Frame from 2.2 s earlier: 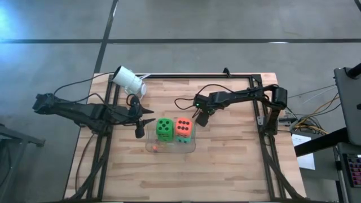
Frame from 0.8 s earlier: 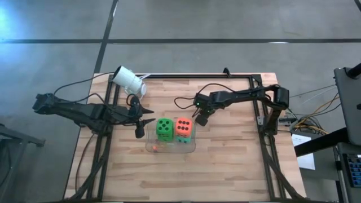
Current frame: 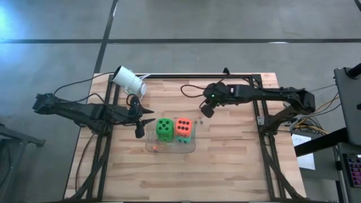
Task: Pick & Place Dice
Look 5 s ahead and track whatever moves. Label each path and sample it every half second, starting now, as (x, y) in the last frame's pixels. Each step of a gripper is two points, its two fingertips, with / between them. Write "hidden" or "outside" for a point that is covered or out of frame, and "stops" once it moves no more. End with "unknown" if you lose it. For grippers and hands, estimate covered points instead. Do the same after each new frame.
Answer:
small pink die: hidden hidden (198, 124) (191, 140) (188, 145) (187, 147) (184, 148) (178, 150) stops
robot's right gripper: (205, 101)/(206, 100) (204, 104)/(205, 103) (197, 126)/(197, 125) (189, 145)/(189, 143) (186, 147)/(186, 146) (186, 147)/(185, 144) (187, 148)/(186, 142) (189, 146)/(187, 141) (199, 148)/(197, 142) (206, 141)/(205, 136) (209, 133)/(210, 128)

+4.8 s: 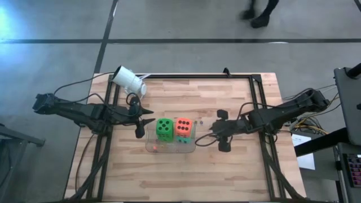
small purple die: (201, 122) (201, 122) (201, 122) (201, 122) (201, 122) (201, 122) (201, 122) (202, 122) (202, 122) (202, 126) (196, 137)
robot's right gripper: (209, 135)/(209, 130) (210, 128)/(210, 124) (205, 127)/(206, 123) (201, 124)/(202, 120) (201, 124)/(202, 120) (200, 124)/(201, 120) (200, 124)/(201, 122) (200, 124)/(201, 122) (201, 124)/(201, 122) (201, 125)/(201, 123) (193, 141)/(193, 139)

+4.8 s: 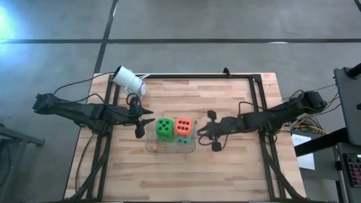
small purple die: (200, 133) (190, 143) (190, 144) (191, 145) hidden hidden (191, 145) (191, 145) (190, 145) (187, 146) (183, 146)
clear plastic container: (171, 136) (171, 136) (171, 136) (171, 136) (171, 136) (172, 136) (172, 136) (172, 136) (171, 136) (167, 137) (162, 138)
large green die: (165, 127) (165, 127) (165, 127) (165, 127) (165, 128) (166, 128) (166, 128) (166, 128) (165, 128) (162, 128) (156, 129)
large orange die: (183, 127) (183, 127) (183, 127) (183, 127) (184, 127) (184, 127) (184, 127) (184, 127) (184, 127) (180, 127) (175, 128)
large teal die: (183, 135) (183, 135) (183, 135) (183, 135) (184, 135) (184, 135) (184, 135) (184, 135) (184, 135) (180, 136) (176, 136)
robot's right gripper: (197, 134)/(197, 132) (188, 146)/(188, 144) (187, 147)/(186, 145) (187, 147)/(187, 144) (191, 148)/(190, 142) (191, 147)/(190, 142) (193, 146)/(192, 142) (204, 140)/(203, 136) (198, 141)/(198, 136) (189, 142)/(189, 137) (190, 137)/(190, 133)

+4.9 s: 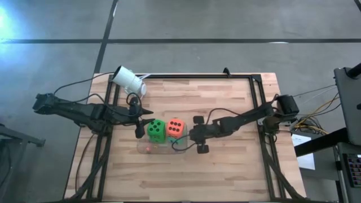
small olive die: hidden hidden (196, 122) (196, 122) (196, 122) (196, 122) (196, 122) (196, 120) (197, 121) (194, 133) (186, 144)
robot's right gripper: (190, 139)/(189, 135) (195, 127)/(195, 123) (196, 122)/(196, 119) (196, 122)/(196, 119) (196, 123)/(196, 120) (195, 124)/(195, 120) (195, 124)/(196, 121) (195, 122)/(195, 121) (196, 119)/(196, 118) (194, 135)/(194, 133) (184, 146)/(184, 145)

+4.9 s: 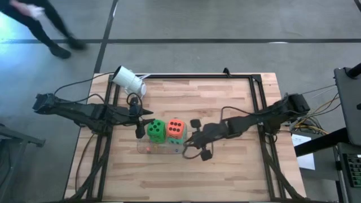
robot's left gripper: (153, 113)/(155, 119) (154, 113)/(155, 119) (154, 113)/(155, 119) (154, 113)/(155, 119) (154, 113)/(155, 117) (147, 111)/(147, 111) (137, 109)/(137, 109) (127, 107)/(127, 107) (128, 107)/(128, 107) (135, 112)/(135, 112) (141, 116)/(141, 116)
robot's right gripper: (185, 145)/(185, 144) (182, 148)/(182, 146) (183, 147)/(182, 143) (186, 145)/(184, 141) (190, 136)/(190, 136) (200, 128)/(200, 128) (222, 117)/(222, 117) (239, 113)/(239, 113) (247, 110)/(247, 110) (237, 116)/(237, 116) (231, 120)/(231, 120)

